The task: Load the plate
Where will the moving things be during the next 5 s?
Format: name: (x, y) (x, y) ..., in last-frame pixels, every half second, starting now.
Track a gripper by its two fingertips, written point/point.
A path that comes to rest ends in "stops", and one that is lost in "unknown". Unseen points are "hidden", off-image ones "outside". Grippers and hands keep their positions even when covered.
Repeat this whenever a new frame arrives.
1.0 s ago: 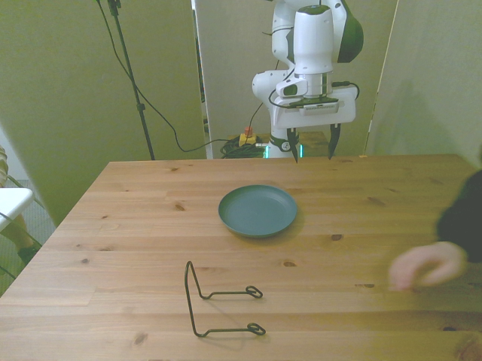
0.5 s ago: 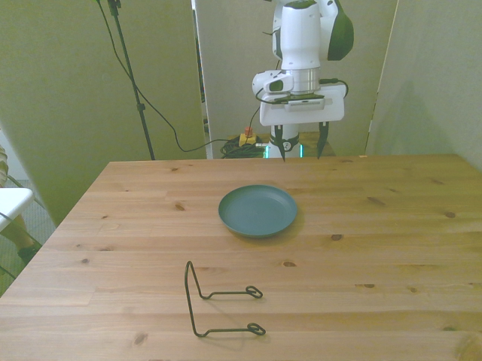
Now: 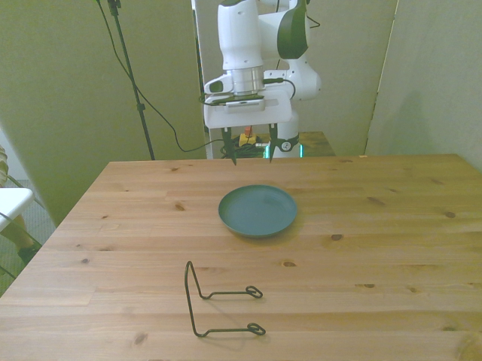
teal round plate: (258, 211) (258, 211) (258, 211) (258, 211) (258, 211) (258, 211) (261, 212) (266, 207) (273, 180) (272, 152) (241, 151)
robot gripper: (235, 165)/(270, 163) (204, 187)/(237, 184) (202, 197)/(235, 194) (200, 207)/(233, 203) (208, 214)/(240, 209) (216, 217)/(235, 213) (221, 215)/(231, 214) (227, 207)/(230, 208) (234, 171)/(237, 170) (232, 134)/(235, 132) (201, 122)/(205, 122)

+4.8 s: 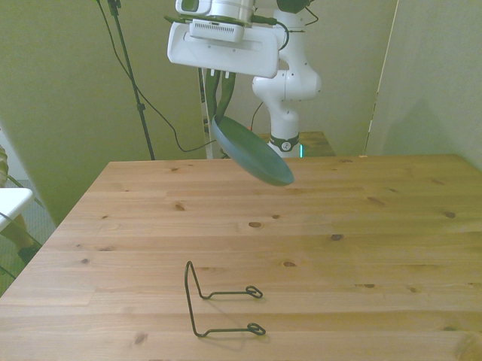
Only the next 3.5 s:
teal round plate: (252, 150) (223, 152) (209, 152) (192, 169) (189, 199) (192, 237) (195, 261) (198, 270)
robot gripper: (212, 126)/(216, 126) (185, 116)/(189, 117) (179, 108)/(184, 111) (171, 120)/(176, 123) (173, 142)/(177, 146) (181, 174)/(185, 178) (188, 197)/(192, 201) (191, 206)/(197, 211)

